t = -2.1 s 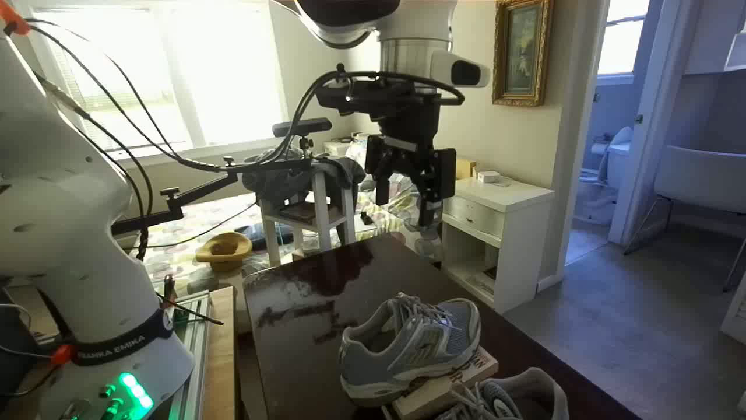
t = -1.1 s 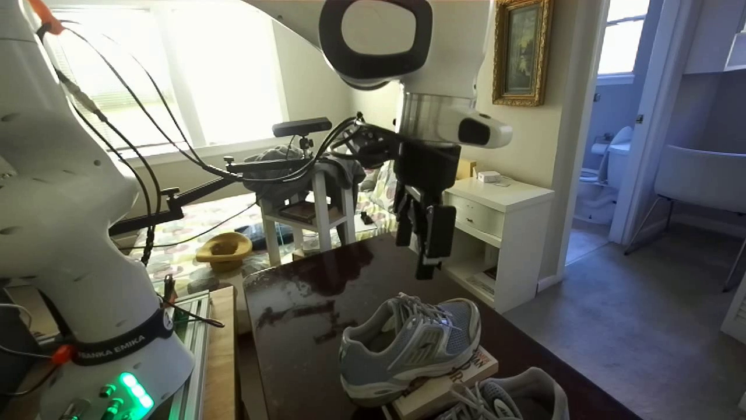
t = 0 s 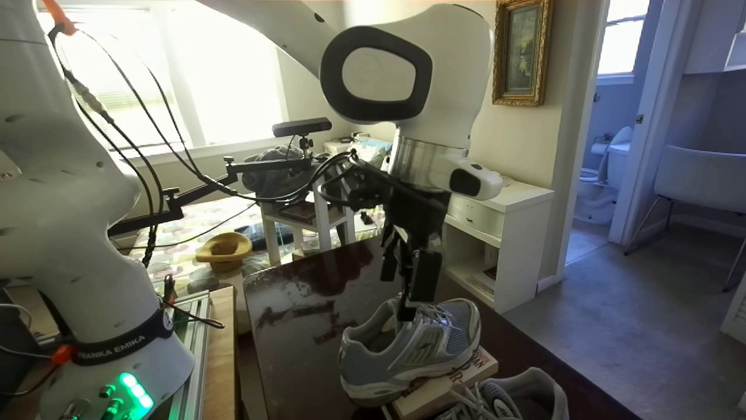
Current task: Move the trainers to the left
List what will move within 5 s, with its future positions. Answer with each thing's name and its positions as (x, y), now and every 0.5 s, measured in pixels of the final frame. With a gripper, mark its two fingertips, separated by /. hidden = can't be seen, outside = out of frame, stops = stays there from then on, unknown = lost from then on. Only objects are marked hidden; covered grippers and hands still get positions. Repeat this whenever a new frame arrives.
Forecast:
grey trainer: (409, 348) (409, 348) (409, 348) (409, 348) (409, 348) (409, 348) (414, 347) (429, 328) (436, 302) (427, 289) (422, 289)
gripper: (404, 317)/(388, 281) (401, 336)/(383, 295) (398, 355)/(376, 311) (411, 369)/(386, 323) (407, 380)/(381, 333) (409, 388)/(385, 343) (403, 375)/(394, 357) (414, 354)/(412, 349) (436, 308)/(432, 305) (434, 292)/(430, 290) (438, 298)/(434, 297)

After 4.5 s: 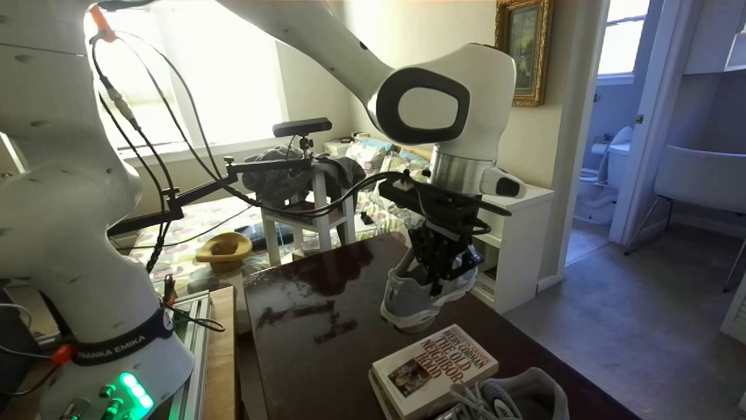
grey trainer: (427, 288) (421, 289) (416, 290) (412, 292) (410, 295) stops
gripper: (434, 293)/(430, 290) (439, 298)/(434, 296) (437, 292)/(432, 291) (437, 288)/(433, 288) (434, 293)/(430, 294) (435, 294)/(431, 295) (439, 292)/(430, 294) (465, 272)/(431, 275) (488, 285)/(434, 279) (487, 326)/(436, 301) (490, 360)/(452, 318)

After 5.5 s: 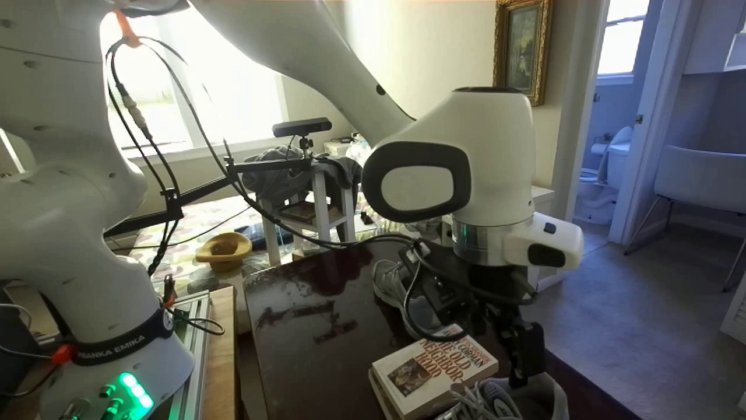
grey trainer: (502, 412) (502, 412) (502, 412) (496, 412) (492, 411) (471, 406) (451, 392) (435, 380) (417, 373) (402, 363) (394, 344)
gripper: (515, 383)/(479, 336) (517, 380)/(482, 337) (514, 386)/(484, 349) (508, 383)/(497, 369) (505, 380)/(502, 376) (493, 368)/(490, 363) (480, 343)/(476, 338) (474, 328)/(471, 324) (471, 334)/(469, 330) (450, 324)/(450, 320) (441, 314)/(442, 311)

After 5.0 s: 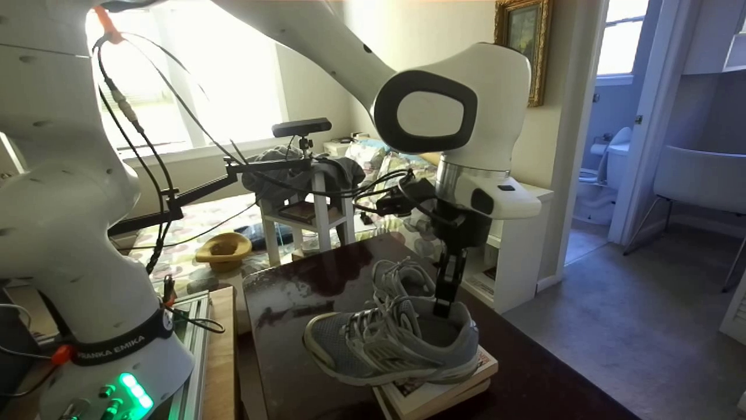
grey trainer: (410, 299) (410, 299) (410, 299) (410, 299) (410, 299) (411, 299) (415, 298) (419, 297) (423, 295) (428, 293) (430, 292)
grey trainer: (394, 344) (388, 340) (374, 324) (365, 300) (359, 295) (362, 298) (370, 303) (374, 306) stops
gripper: (441, 314)/(442, 311) (437, 316)/(438, 313) (414, 306)/(416, 304) (400, 286)/(403, 285) (393, 287)/(395, 286) (394, 288)/(396, 287) (396, 295)/(399, 295) (404, 302)/(407, 302) (401, 303)/(410, 304) (391, 297)/(420, 300) (382, 287)/(419, 289)

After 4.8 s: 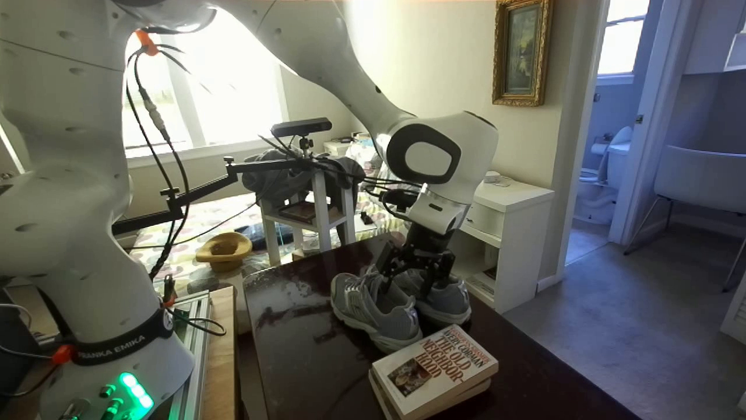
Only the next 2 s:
gripper: (384, 291)/(421, 294) (376, 280)/(411, 280) (374, 284)/(400, 278) (375, 280)/(388, 266) (379, 279)/(376, 259)

